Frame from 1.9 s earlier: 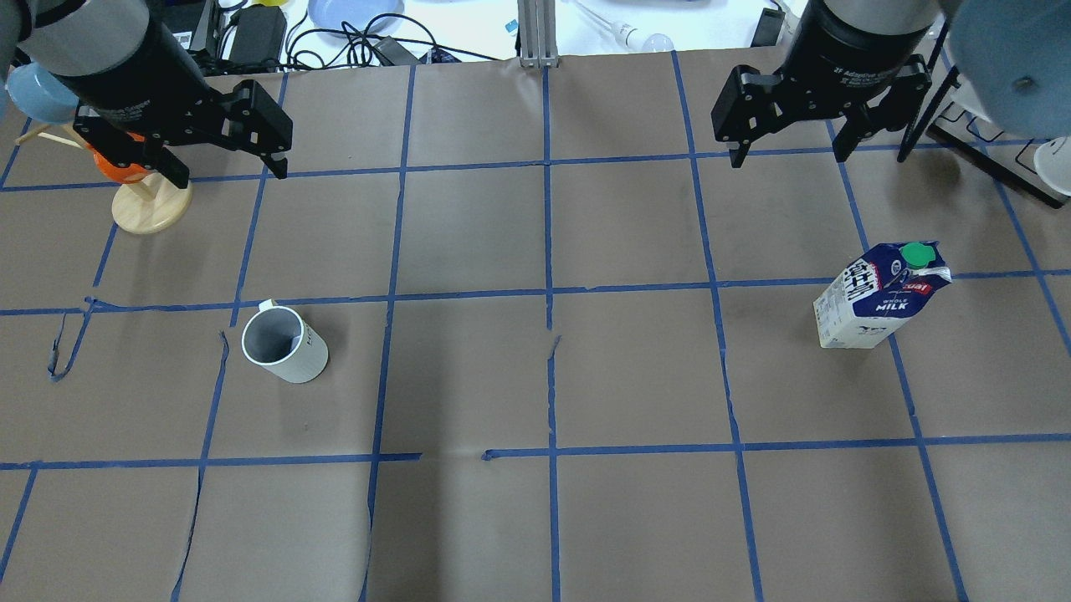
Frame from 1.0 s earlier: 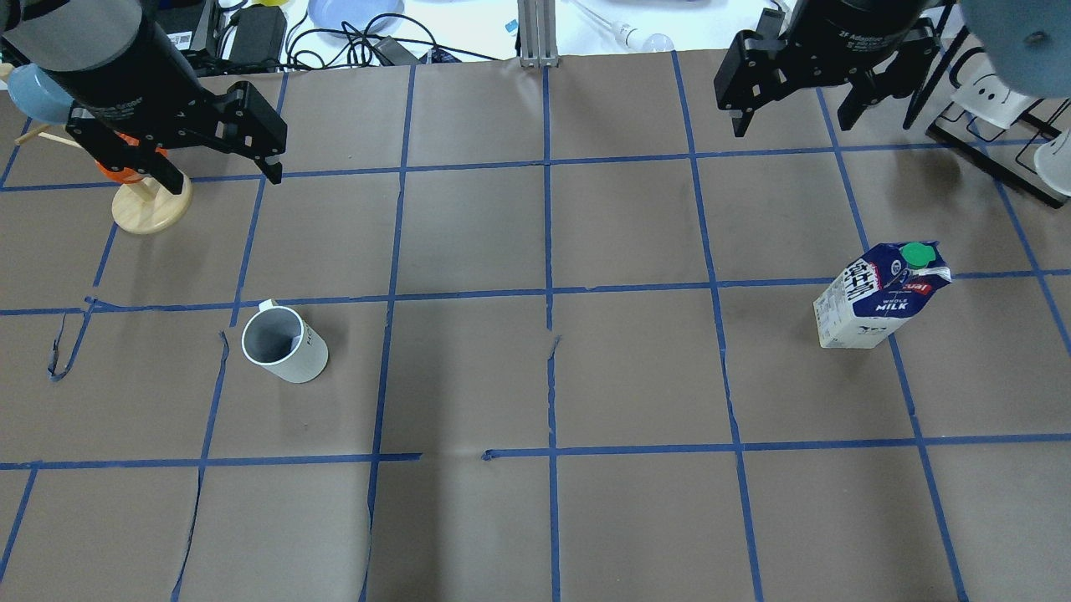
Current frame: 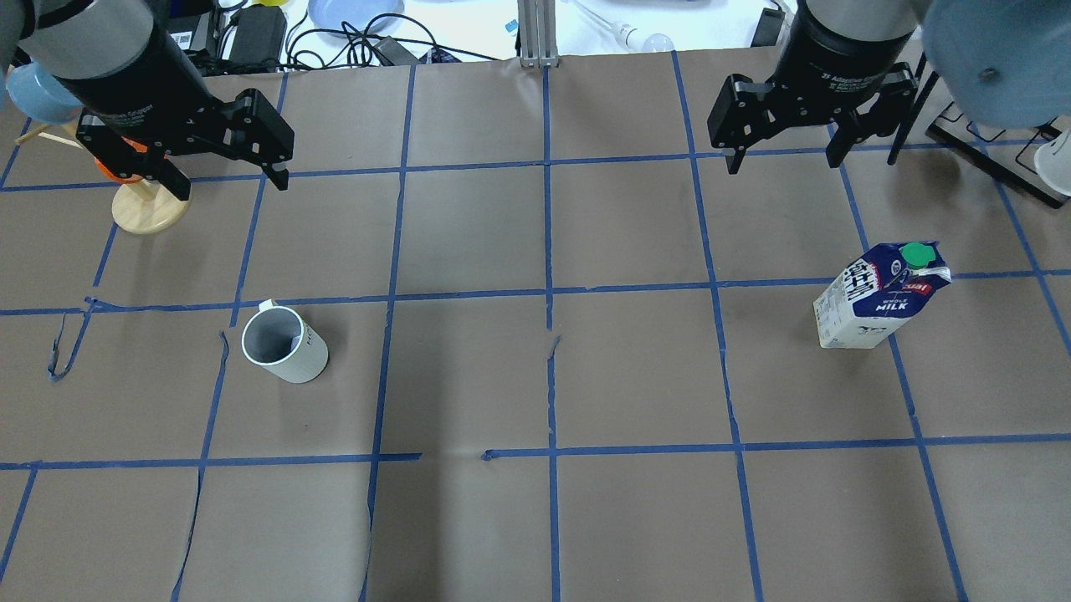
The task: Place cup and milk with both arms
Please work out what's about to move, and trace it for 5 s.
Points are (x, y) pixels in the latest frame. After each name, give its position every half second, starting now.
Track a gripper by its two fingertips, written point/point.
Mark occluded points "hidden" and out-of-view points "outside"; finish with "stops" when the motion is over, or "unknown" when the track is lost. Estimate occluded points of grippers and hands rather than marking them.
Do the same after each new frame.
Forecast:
white mug: (284, 343) (284, 343) (284, 343) (284, 343) (284, 343) (306, 341) (380, 333) (454, 325) (515, 340) (547, 363) (549, 362)
robot's left gripper: (191, 193)/(281, 182) (181, 198)/(271, 188) (160, 269)/(238, 254) (183, 318)/(249, 306) (212, 346)/(269, 334) (249, 354)/(259, 352) (272, 332)/(275, 331) (397, 307)/(401, 306) (494, 355)/(497, 354) (519, 379)/(523, 377) (523, 372)/(527, 371)

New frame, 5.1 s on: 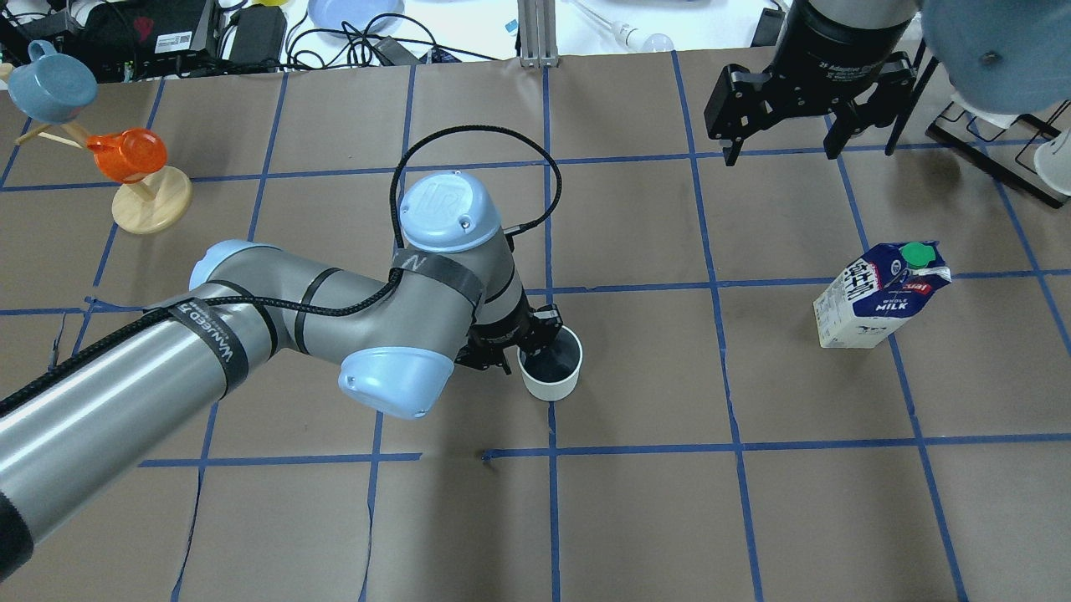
blue and white milk carton with green cap: (879, 296) (879, 296) (879, 296) (879, 296) (879, 296) (879, 296) (879, 296) (879, 291) (856, 287) (752, 289) (661, 328)
robot's left gripper: (517, 365)/(526, 362) (433, 293)/(497, 279) (250, 182)/(331, 175) (177, 148)/(267, 141) (202, 168)/(291, 159) (186, 174)/(278, 168) (190, 176)/(281, 169) stops
robot's right gripper: (733, 155)/(825, 150) (733, 155)/(825, 151) (734, 159)/(826, 154) (740, 165)/(828, 162) (820, 168)/(906, 167) (889, 215)/(970, 214) (877, 268)/(952, 265) (875, 277)/(933, 276) (879, 259)/(910, 257) (754, 264)/(784, 261) (641, 310)/(672, 310)

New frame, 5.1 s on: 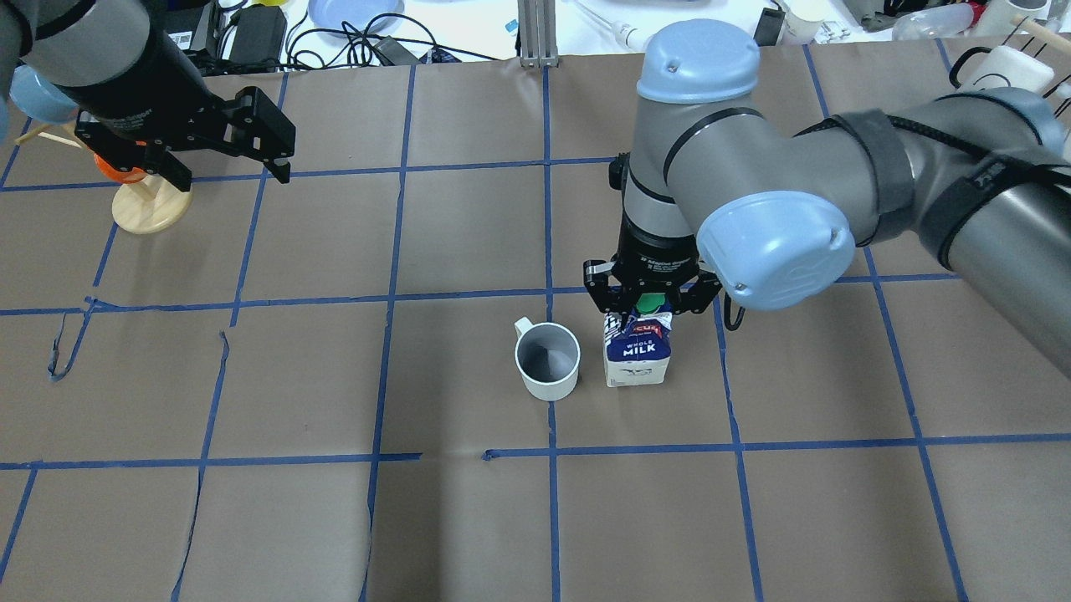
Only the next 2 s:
robot's right gripper: (629, 319)/(660, 319) (619, 332)/(649, 333) (609, 331)/(664, 333) (608, 288)/(685, 290) (636, 195)/(725, 201)

